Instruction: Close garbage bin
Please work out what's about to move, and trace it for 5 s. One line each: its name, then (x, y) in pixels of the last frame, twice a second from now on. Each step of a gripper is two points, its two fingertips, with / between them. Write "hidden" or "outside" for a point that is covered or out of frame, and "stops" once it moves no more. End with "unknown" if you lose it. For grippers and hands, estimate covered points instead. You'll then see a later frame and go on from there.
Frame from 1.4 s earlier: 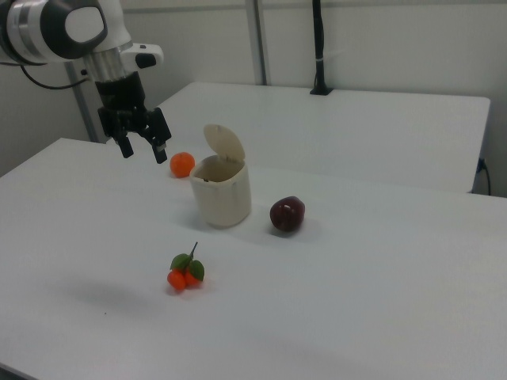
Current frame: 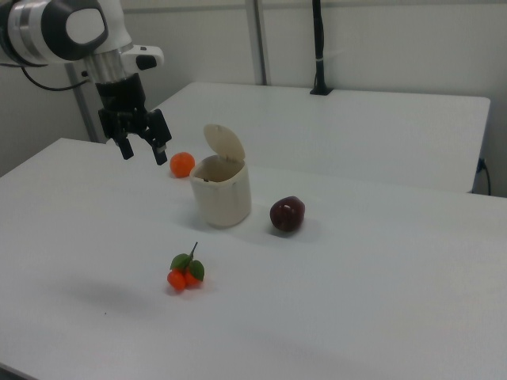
cream garbage bin lid: (224, 143) (224, 143) (224, 143) (224, 143) (224, 143) (224, 143) (224, 143) (223, 149) (221, 156) (220, 161) (219, 166)
gripper: (163, 163)/(133, 158) (156, 169)/(142, 166) (150, 170)/(150, 170) (175, 150)/(175, 150) (202, 126)/(202, 126) (229, 111)/(228, 111) (233, 121)/(233, 121) (230, 125)/(230, 125) (221, 149)/(221, 149) (207, 165)/(207, 165) (208, 174)/(208, 173)

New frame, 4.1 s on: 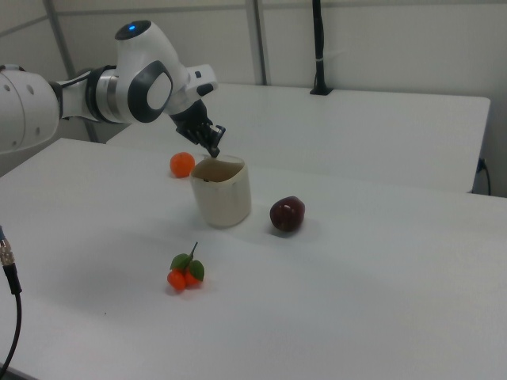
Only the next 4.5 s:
cream garbage bin lid: (221, 158) (220, 163) (219, 167) stops
gripper: (218, 155)/(217, 155) (207, 169)/(207, 169) (209, 172)/(208, 172) (210, 173)/(210, 173) (210, 175)/(210, 175) (210, 175)/(210, 175) (210, 170)/(209, 170) (175, 164)/(175, 164) (154, 168)/(151, 167) (161, 168)/(136, 165)

